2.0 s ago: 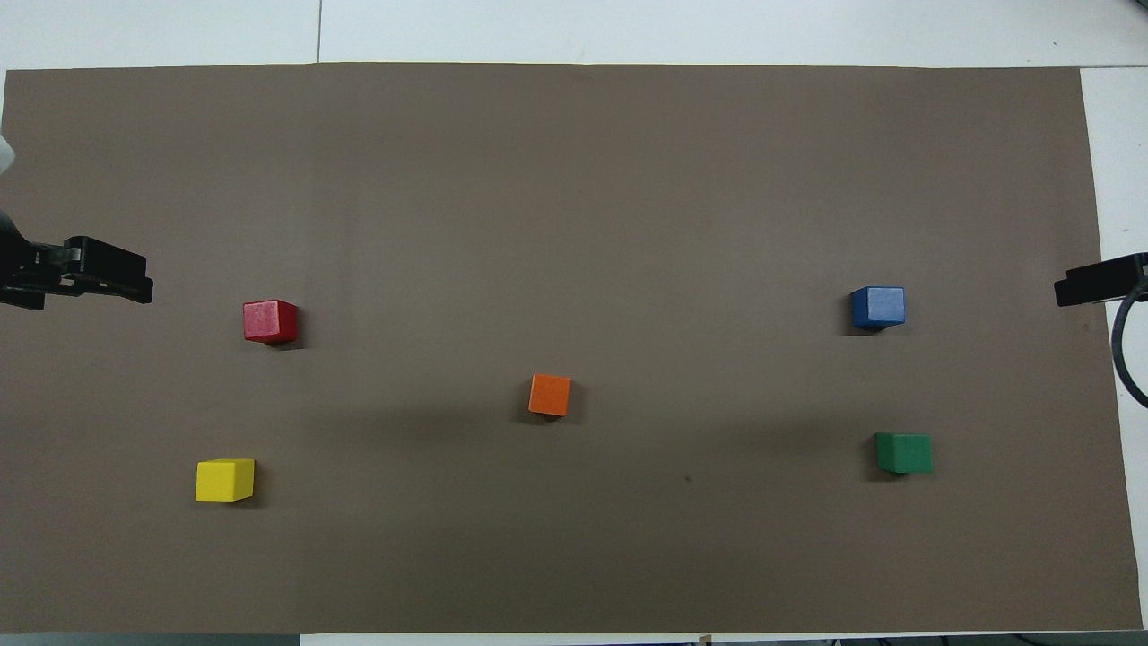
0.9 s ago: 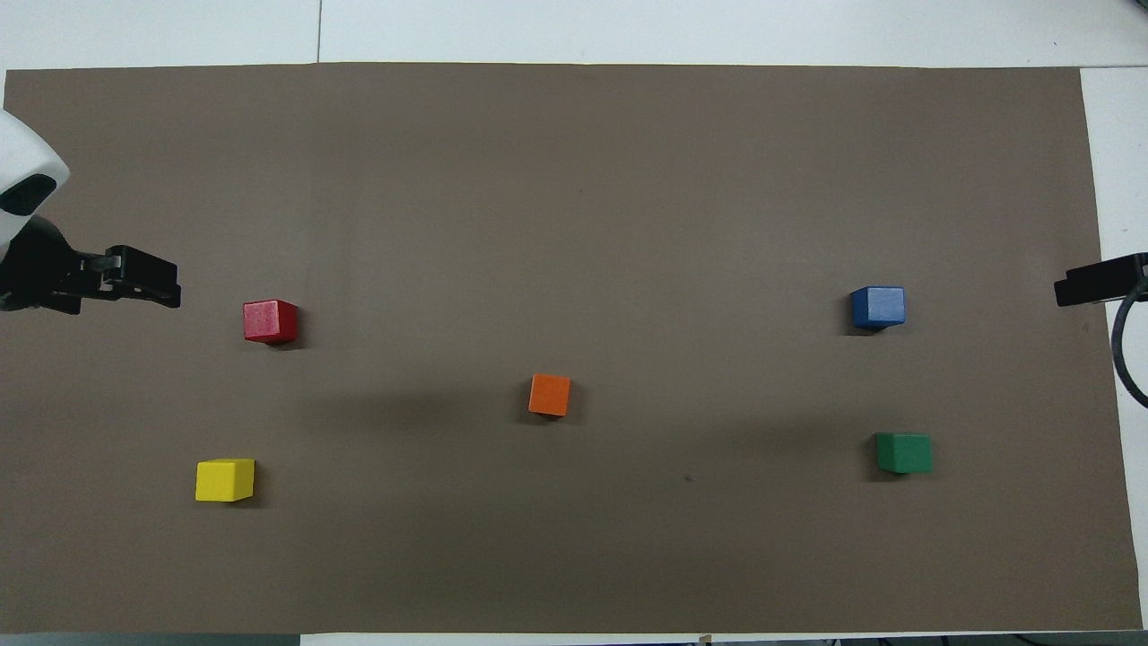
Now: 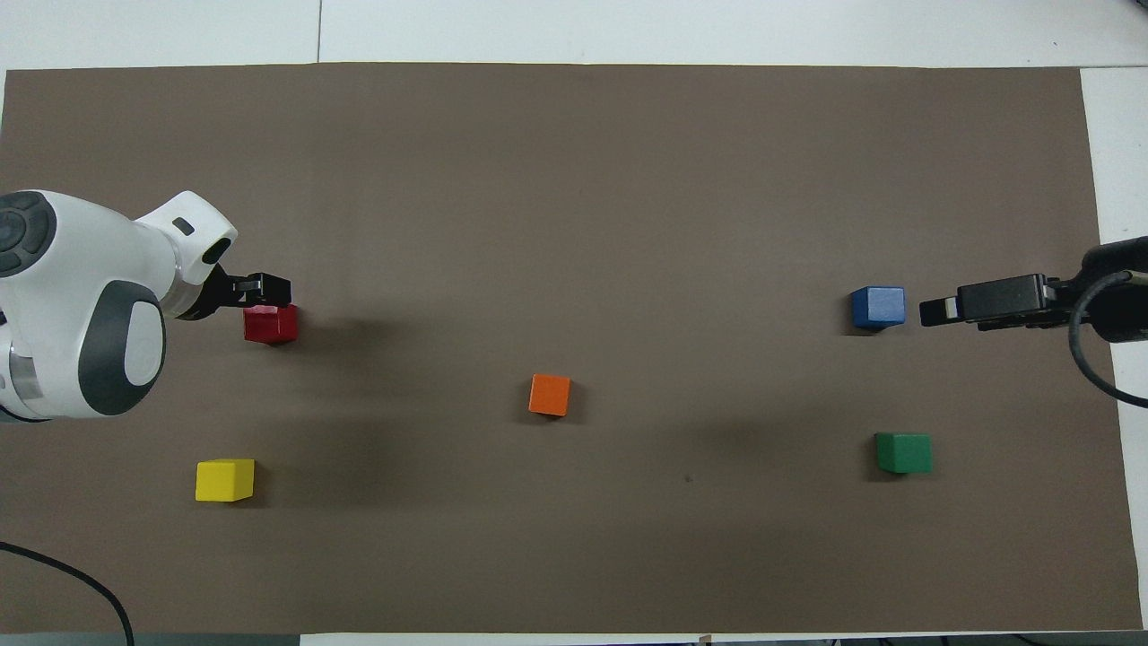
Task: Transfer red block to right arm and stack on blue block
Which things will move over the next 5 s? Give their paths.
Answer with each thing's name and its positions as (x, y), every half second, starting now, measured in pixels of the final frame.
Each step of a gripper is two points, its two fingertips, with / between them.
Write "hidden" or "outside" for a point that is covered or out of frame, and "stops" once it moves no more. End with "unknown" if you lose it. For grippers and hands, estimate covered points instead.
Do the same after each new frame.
red block: (271, 321) (271, 321) (271, 321) (260, 317) (284, 311) (335, 329) (449, 334) (490, 355) (525, 356) (560, 370) (559, 370)
robot's left gripper: (278, 296)/(211, 301) (290, 301)/(226, 307) (299, 310)/(247, 316) (274, 303)/(237, 317) (293, 283)/(262, 320) (355, 305)/(342, 356) (468, 324)/(470, 374) (485, 326)/(492, 377) (549, 340)/(558, 391) stops
robot's right gripper: (978, 320)/(925, 314) (882, 314)/(868, 305) (795, 324)/(816, 312) (731, 353)/(787, 340) (676, 364)/(754, 345) (595, 374)/(678, 349) (584, 373)/(665, 349) (569, 358)/(638, 338) (539, 358)/(599, 341) (519, 373)/(573, 356) (525, 367)/(576, 352)

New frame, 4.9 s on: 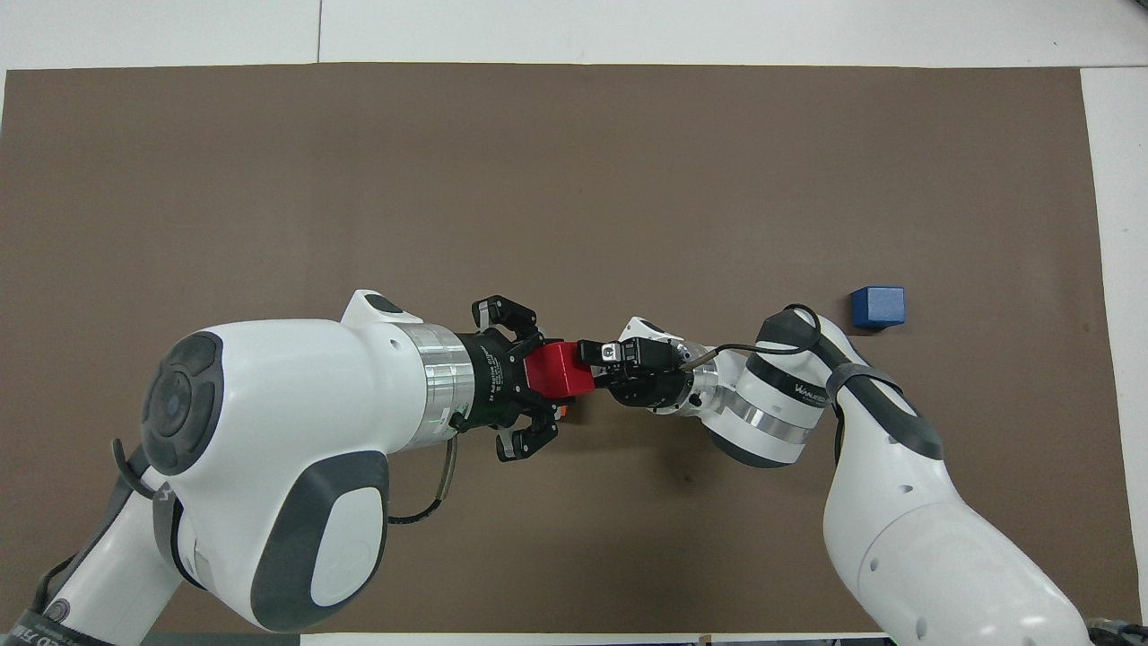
red block: (560, 370) (556, 371) (556, 371) (557, 365) (560, 333) (590, 295) (635, 291) (706, 288) (795, 291) (854, 300) (889, 304)
robot's left gripper: (555, 344)/(565, 393) (552, 346)/(562, 395) (540, 333)/(554, 397) (403, 263)/(423, 350) (256, 246)/(260, 332) (194, 282)/(156, 354) (154, 284)/(71, 325) (147, 277)/(53, 294) (163, 289)/(69, 303) (168, 292)/(75, 305) (172, 276)/(80, 290)
robot's right gripper: (525, 368)/(579, 351) (528, 366)/(566, 354) (527, 368)/(562, 357) (526, 364)/(560, 353) (532, 317)/(558, 303) (558, 285)/(570, 267) (606, 276)/(596, 260) (702, 282)/(674, 272) (819, 274)/(778, 274) (906, 283)/(862, 284) (904, 296)/(863, 296)

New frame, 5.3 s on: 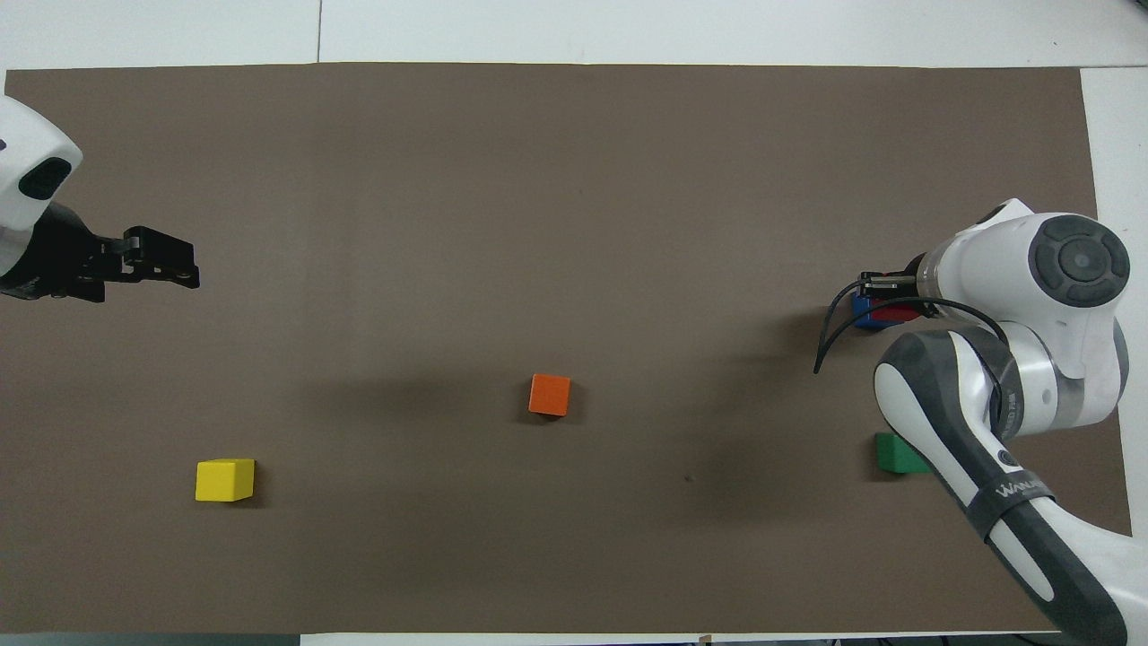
robot's right gripper: (912, 292)/(871, 290) (914, 291)/(874, 288) (904, 292)/(866, 289) (903, 293)/(865, 290) (913, 289)/(867, 286) (928, 285)/(862, 280) (995, 239)/(915, 236) (1088, 276)/(991, 278) outside/(1061, 319) outside/(1068, 310) outside/(1072, 317)

